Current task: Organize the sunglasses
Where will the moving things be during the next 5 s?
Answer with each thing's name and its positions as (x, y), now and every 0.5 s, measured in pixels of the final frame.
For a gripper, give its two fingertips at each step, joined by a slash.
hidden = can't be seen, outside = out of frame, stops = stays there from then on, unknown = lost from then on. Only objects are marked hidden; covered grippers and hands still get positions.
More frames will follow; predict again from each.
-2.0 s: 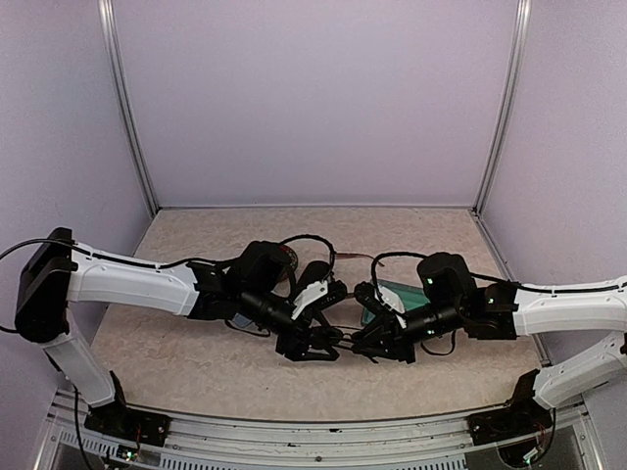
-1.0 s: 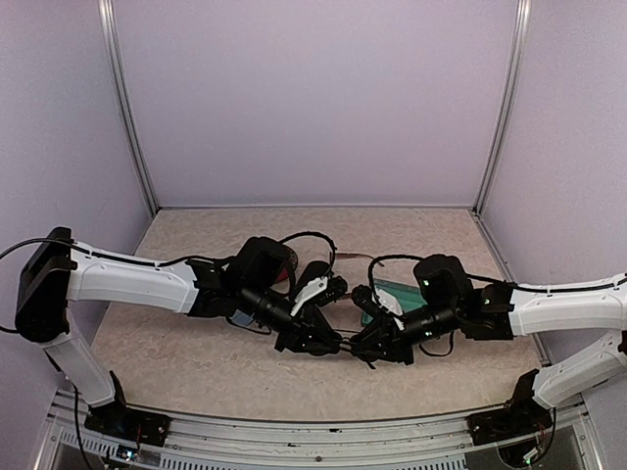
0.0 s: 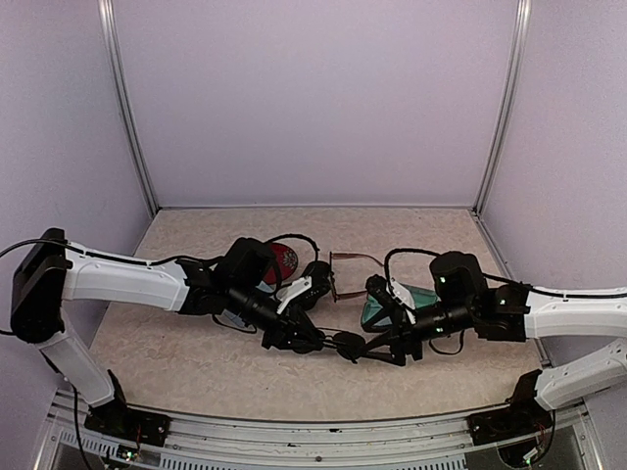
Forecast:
dark aviator sunglasses: (329, 342) (334, 338) (340, 344) (341, 341) (340, 336) (342, 336) (354, 327) (380, 306) (398, 311) (401, 305) (399, 310)
robot's left gripper: (321, 342)/(322, 347) (329, 341)/(330, 346) (333, 346)/(333, 351) (337, 342)/(337, 348) (337, 338)/(337, 343) (337, 337)/(337, 344) (324, 324)/(327, 343) (315, 291)/(320, 310) (318, 290)/(323, 310) (322, 300)/(327, 319) (324, 302)/(329, 320)
robot's right gripper: (359, 352)/(364, 329) (350, 358)/(361, 324) (349, 358)/(353, 335) (346, 359)/(349, 340) (343, 352)/(346, 338) (344, 347)/(346, 339) (358, 336)/(360, 330) (388, 315)/(391, 308) (404, 316)/(406, 310) (406, 307)/(408, 301) (400, 315)/(401, 309)

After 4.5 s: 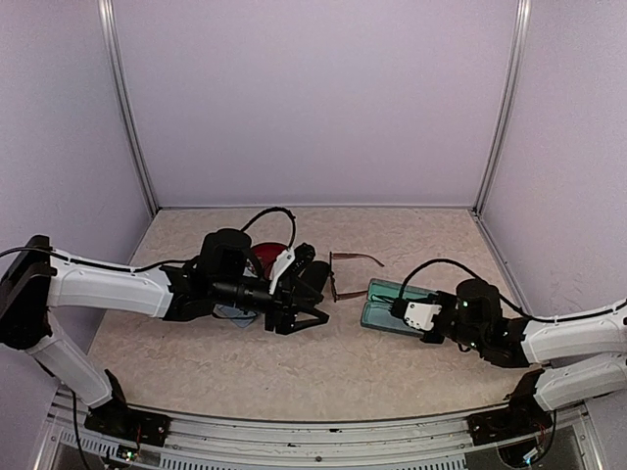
dark aviator sunglasses: (401, 305) (399, 310) (397, 316) stops
robot's left gripper: (322, 300)/(327, 319) (324, 302)/(329, 320) (327, 304)/(331, 322) (330, 305)/(334, 324) stops
robot's right gripper: (406, 307)/(408, 301) (400, 315)/(401, 309) (400, 319)/(402, 313) (399, 320)/(400, 314) (399, 317)/(401, 311) (398, 321)/(400, 314) stops

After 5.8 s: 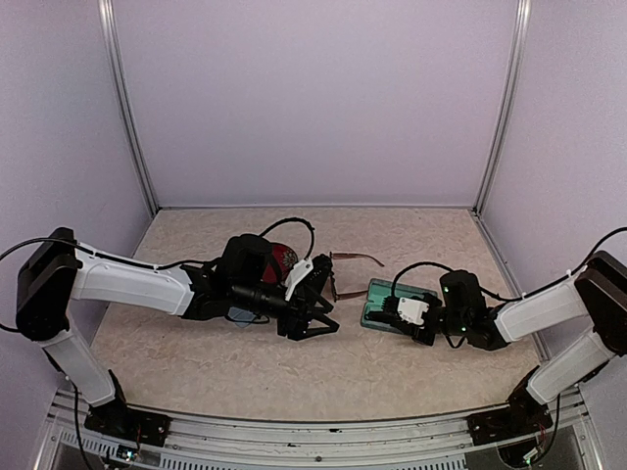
robot's left gripper: (332, 310)/(337, 328) (334, 316)/(339, 334) (334, 316)/(339, 335) (319, 290)/(332, 304) (341, 294)/(358, 307) (341, 308)/(360, 321) (349, 317)/(366, 326) (352, 318)/(368, 325) (353, 320)/(368, 326) (356, 322)/(370, 328) (360, 325)/(370, 328)
robot's right gripper: (392, 325)/(396, 308) (394, 322)/(398, 308) (393, 323)/(398, 308) (397, 293)/(410, 271) (400, 262)/(422, 246) (397, 283)/(412, 277) (395, 286)/(407, 282) (397, 283)/(410, 279) (398, 284)/(410, 280) stops

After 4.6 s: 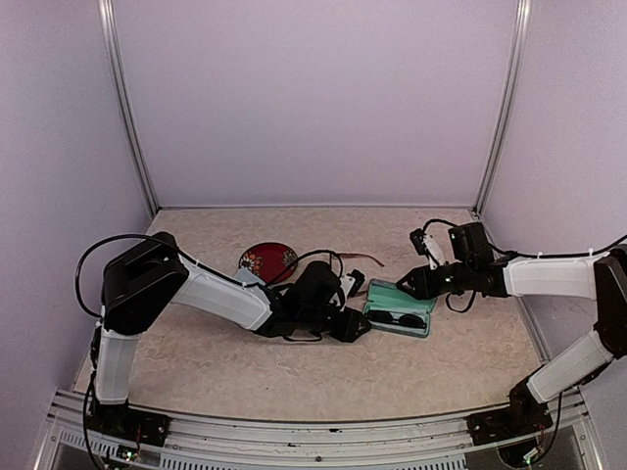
grey glasses case with teal lining: (399, 308) (399, 310) (399, 311) (398, 314) (398, 317) (398, 319) (398, 319) (398, 319) (407, 312) (414, 306) (414, 306)
robot's left gripper: (356, 322)/(370, 328) (360, 325)/(369, 328) (360, 325)/(369, 328) (361, 325)/(368, 328) (361, 325)/(368, 328) (351, 329)/(361, 333) (319, 294)/(341, 300) (286, 281)/(308, 285) (282, 279)/(305, 283) (298, 283)/(322, 287) (295, 289)/(321, 295)
robot's right gripper: (397, 286)/(407, 283) (399, 287)/(408, 284) (399, 290)/(408, 287) (398, 291)/(407, 288) (395, 305)/(404, 303) (400, 322)/(413, 318) (381, 320)/(410, 303) (383, 329)/(408, 303) (409, 323)/(435, 295) (406, 313)/(434, 285) (405, 309)/(432, 282)

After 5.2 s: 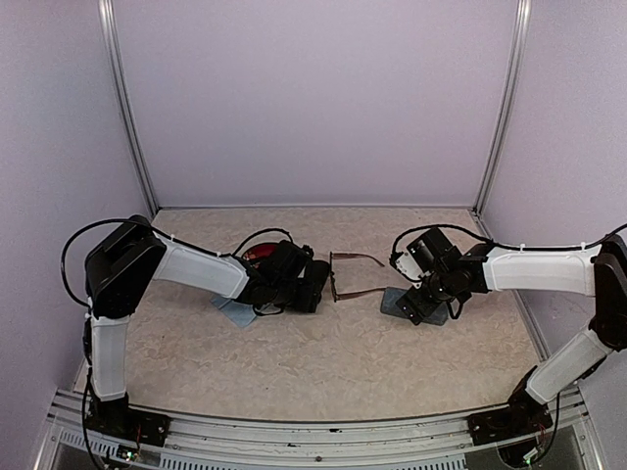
black oval glasses case: (311, 286) (290, 297) (284, 321) (297, 334) (309, 338) (319, 342) (329, 346) (334, 349) (332, 347) (331, 344) (329, 340)
robot's left gripper: (295, 293)/(319, 299) (276, 305)/(298, 311) (267, 331)/(286, 339) (279, 343)/(299, 353) (292, 344)/(317, 355) (304, 351)/(330, 365) (313, 357)/(342, 373) (327, 362)/(353, 383) (278, 326)/(309, 340) (226, 289)/(262, 288) (223, 291)/(258, 291)
robot's right gripper: (404, 309)/(432, 282) (401, 305)/(429, 279) (389, 292)/(419, 268) (386, 292)/(416, 269) (387, 298)/(416, 275) (387, 302)/(416, 280) (386, 301)/(416, 280) (379, 309)/(408, 287) (357, 325)/(384, 302) (321, 353)/(347, 326) (323, 363)/(345, 339)

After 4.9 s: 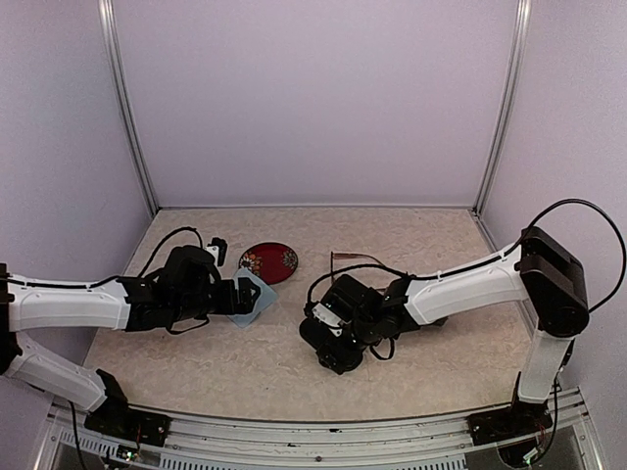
black oval glasses case: (330, 343) (327, 331) (322, 312) (316, 309) (311, 309) (310, 313) (309, 315) (306, 312) (306, 311) (306, 315) (307, 318)
robot's left gripper: (223, 291)/(259, 290) (224, 293)/(259, 292) (237, 294)/(264, 295) (279, 300)/(295, 322) (297, 295)/(303, 327) (306, 304)/(305, 336) (307, 304)/(305, 337) (306, 295)/(305, 325) (304, 298)/(302, 326) (304, 298)/(302, 323) (304, 306)/(304, 330)
robot's right gripper: (322, 364)/(344, 338) (328, 360)/(345, 341) (322, 333)/(337, 314) (320, 323)/(328, 301) (319, 333)/(320, 310) (320, 338)/(318, 314) (320, 341)/(317, 318) (315, 336)/(312, 313) (316, 337)/(312, 315) (316, 335)/(312, 314) (312, 334)/(311, 308)

